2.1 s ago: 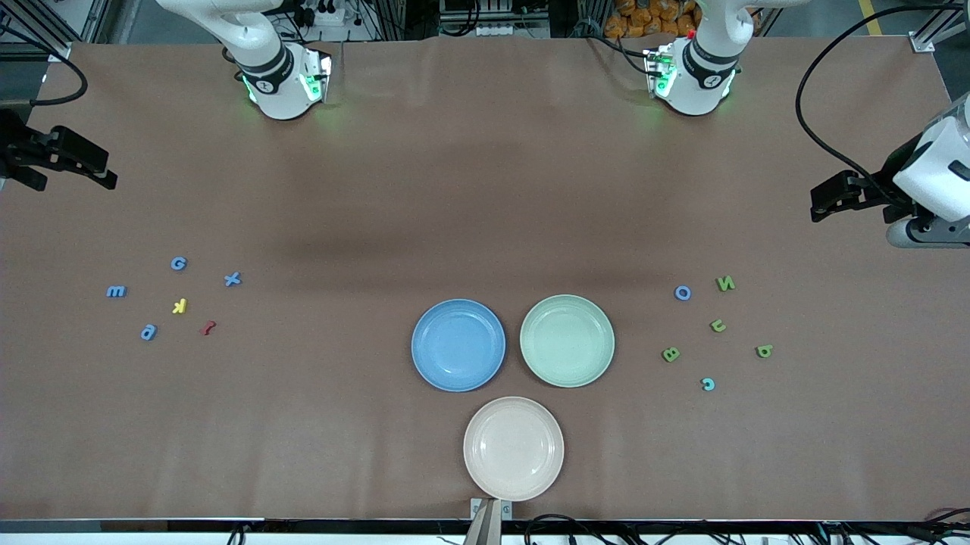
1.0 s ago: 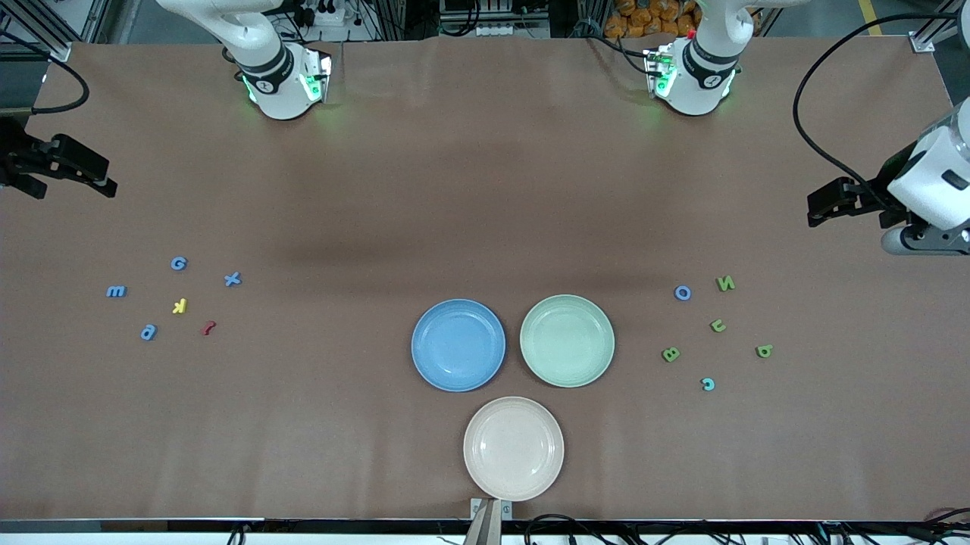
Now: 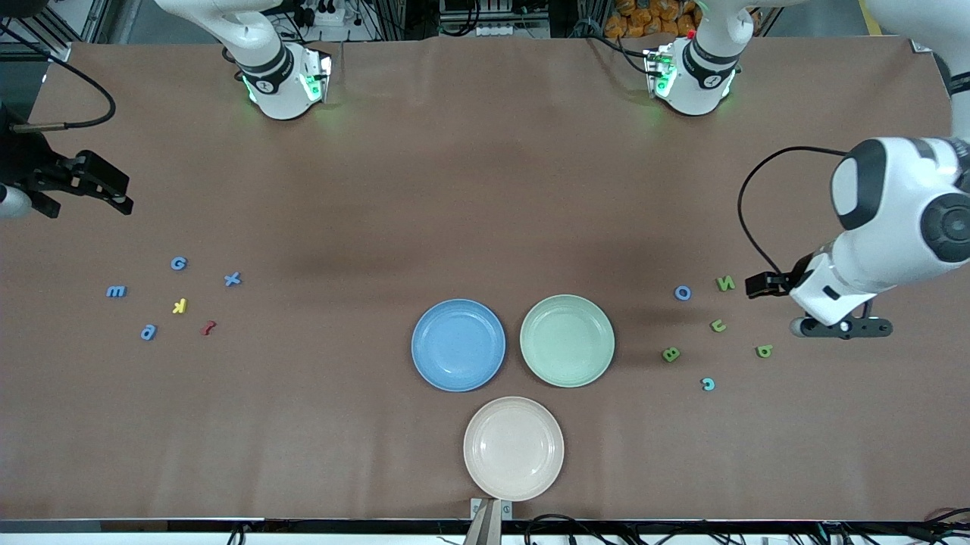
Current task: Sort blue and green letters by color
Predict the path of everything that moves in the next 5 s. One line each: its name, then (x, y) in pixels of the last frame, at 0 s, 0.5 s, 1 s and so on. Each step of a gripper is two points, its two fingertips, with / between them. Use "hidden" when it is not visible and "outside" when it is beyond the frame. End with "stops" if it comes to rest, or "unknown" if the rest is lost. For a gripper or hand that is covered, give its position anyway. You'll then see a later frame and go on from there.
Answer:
green letter W: (726, 283) (726, 283) (726, 283) (726, 283) (726, 283) (726, 283) (726, 283) (729, 284) (731, 287) (739, 297) (685, 314)
robot's left gripper: (752, 295)/(801, 295) (723, 304)/(767, 304) (714, 301)/(754, 299) (709, 293)/(748, 290) (707, 289)/(745, 286) (708, 284)/(745, 280) (712, 283)/(745, 280) (720, 286)/(735, 284) (721, 288)/(735, 286) (729, 300)/(744, 299) (679, 317)/(694, 313)
robot's right gripper: (61, 212)/(128, 209) (44, 217)/(110, 216) (37, 219)/(104, 218) (40, 220)/(107, 219) (33, 220)/(100, 220) (34, 221)/(101, 220) (37, 221)/(104, 220) (39, 222)/(106, 220) (53, 225)/(119, 222) (50, 223)/(116, 220) (45, 222)/(111, 220)

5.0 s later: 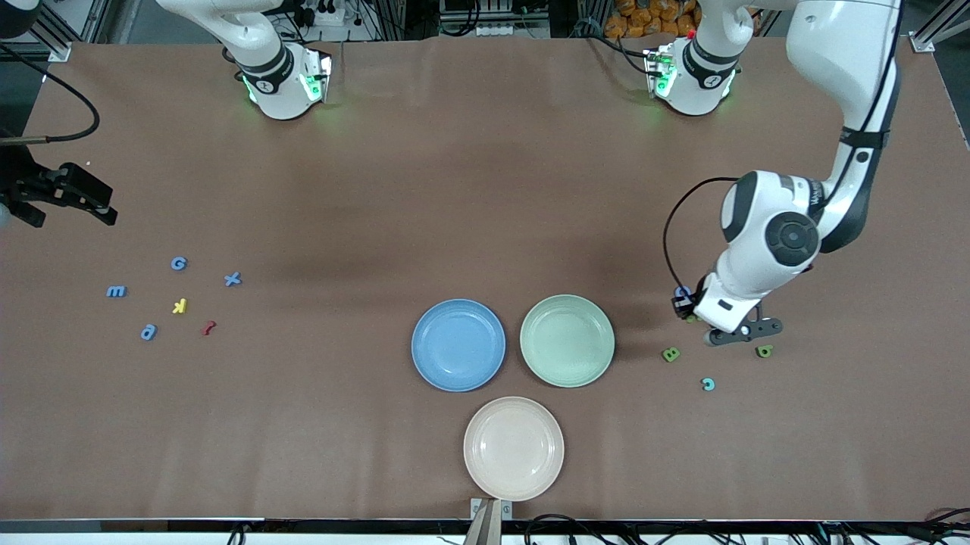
green letter W: (690, 313) (624, 323) (586, 331) stops
robot's left gripper: (683, 316)/(698, 313) (621, 324)/(635, 319) (585, 329)/(598, 323) (582, 330)/(598, 322) (580, 334)/(617, 318) (631, 342)/(671, 334) (680, 338)/(723, 341) (701, 334)/(743, 340) (699, 327)/(739, 332) (704, 323)/(735, 328) (712, 324)/(726, 326)
robot's right gripper: (46, 222)/(112, 220) (33, 221)/(100, 218) (28, 222)/(91, 221) (69, 241)/(121, 243) (110, 242)/(154, 244) (134, 250)/(175, 253) (183, 266)/(220, 267) (207, 281)/(244, 279) (215, 286)/(252, 280) (215, 285)/(252, 279) (222, 285)/(244, 281)

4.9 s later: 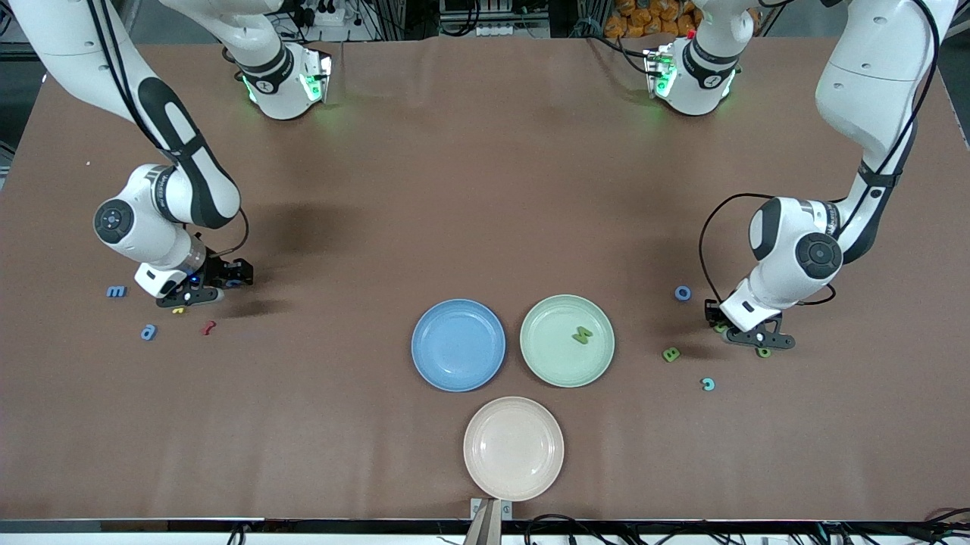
green letter u: (720, 325) (701, 328) (682, 331) (640, 334) (580, 341) (574, 355) stops
blue letter x: (232, 279) hidden hidden hidden hidden hidden hidden (433, 348) stops
robot's left gripper: (711, 324)/(727, 326) (715, 328)/(729, 329) (708, 331)/(722, 331) (630, 330)/(644, 327) (580, 333)/(593, 328) (578, 342)/(612, 330) (625, 351)/(665, 343) (653, 348)/(695, 344) (659, 346)/(700, 345) (654, 351)/(696, 349) (655, 354)/(694, 352)
robot's right gripper: (220, 285)/(249, 280) (221, 285)/(235, 282) (223, 295)/(236, 292) (266, 316)/(280, 314) (330, 320)/(344, 321) (404, 326)/(417, 331) (417, 336)/(432, 344) (387, 330)/(422, 347) (318, 328)/(355, 338) (208, 327)/(248, 332) (137, 317)/(174, 330)

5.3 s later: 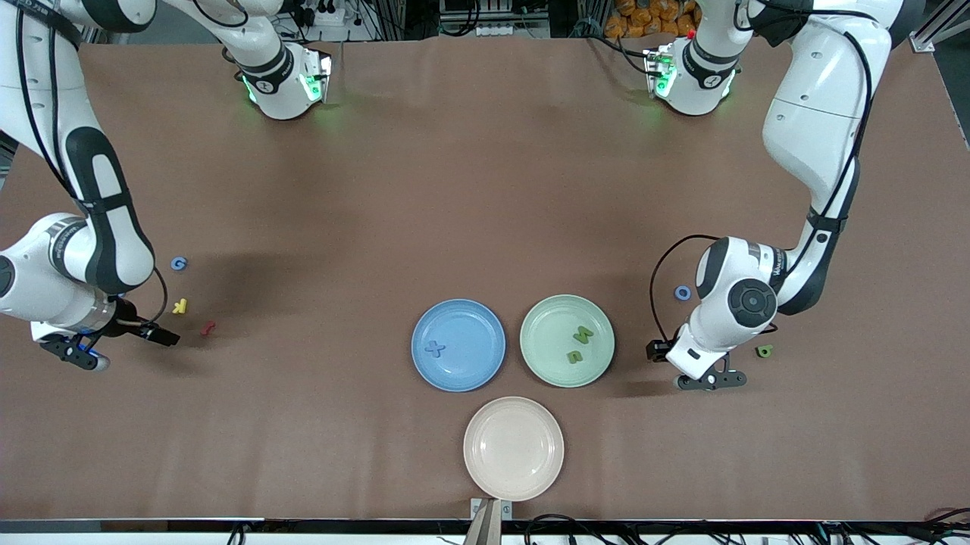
blue lowercase letter g: hidden (149, 332) hidden hidden hidden hidden hidden hidden hidden hidden (466, 329)
robot's left gripper: (655, 359)/(688, 356) (655, 360)/(679, 358) (659, 361)/(678, 359) (660, 361)/(676, 359) (658, 362)/(674, 360) (641, 354)/(657, 352) (579, 337)/(595, 333) (566, 336)/(597, 327) (627, 349)/(669, 344) (692, 353)/(735, 353) (740, 351)/(783, 354)
robot's right gripper: (142, 324)/(174, 340) (125, 328)/(157, 341) (131, 327)/(164, 340) (141, 331)/(159, 336) (143, 333)/(153, 335) (170, 344)/(180, 346) (220, 357)/(230, 360) (289, 355)/(299, 359) (378, 332)/(387, 339) (439, 314)/(446, 322) (413, 308)/(440, 333)

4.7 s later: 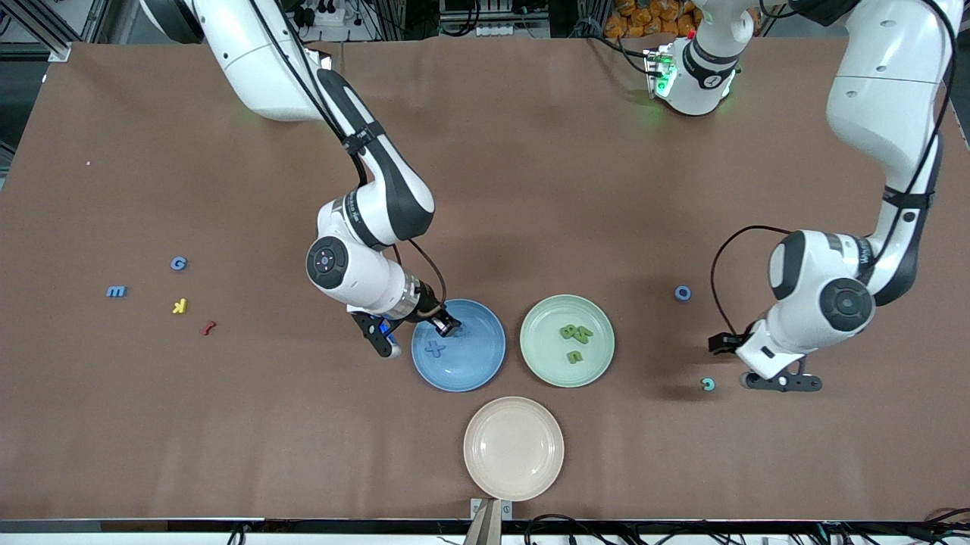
green letter p: hidden (764, 351) (764, 351) (764, 351) (765, 351) (759, 355) (709, 353) (647, 349) (584, 337) (565, 345) (565, 345)
robot's left gripper: (716, 352)/(759, 354) (740, 352)/(782, 354) (744, 345)/(784, 351) (742, 346)/(780, 351) (755, 350)/(770, 352) (752, 353)/(765, 355) (708, 357)/(721, 357) (637, 348)/(650, 347) (584, 336)/(596, 333) (577, 343)/(609, 336) (643, 352)/(686, 350)
robot's right gripper: (444, 310)/(457, 324) (387, 313)/(419, 337) (325, 314)/(361, 330) (248, 298)/(286, 306) (149, 280)/(187, 280) (148, 280)/(186, 279) (151, 270)/(188, 270) (153, 268)/(190, 268) (154, 267)/(191, 267) (169, 267)/(185, 268) (171, 266)/(184, 266)

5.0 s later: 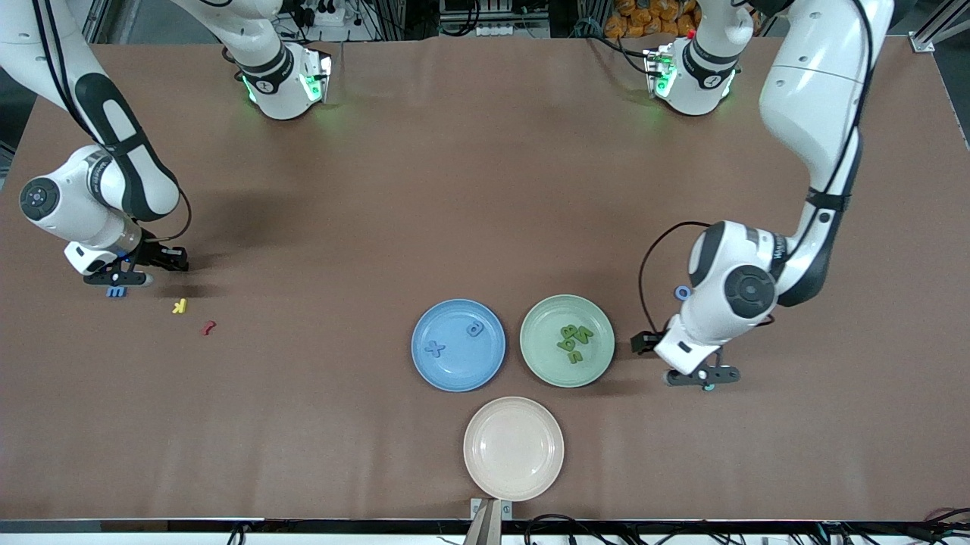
robot's left gripper: (638, 352)/(680, 349) (699, 347)/(742, 348) (745, 323)/(791, 321) (777, 263)/(831, 259) (802, 217)/(864, 211) (840, 206)/(906, 200) (833, 214)/(900, 210) (807, 214)/(872, 214) (801, 213)/(866, 213) stops
robot's right gripper: (171, 266)/(184, 267) (168, 279)/(181, 279) (202, 305)/(216, 305) (281, 317)/(294, 320) (375, 316)/(386, 323) (408, 326)/(418, 336) (401, 319)/(428, 344) (342, 326)/(376, 344) (211, 328)/(252, 334) (118, 308)/(158, 302) (97, 294)/(138, 285)

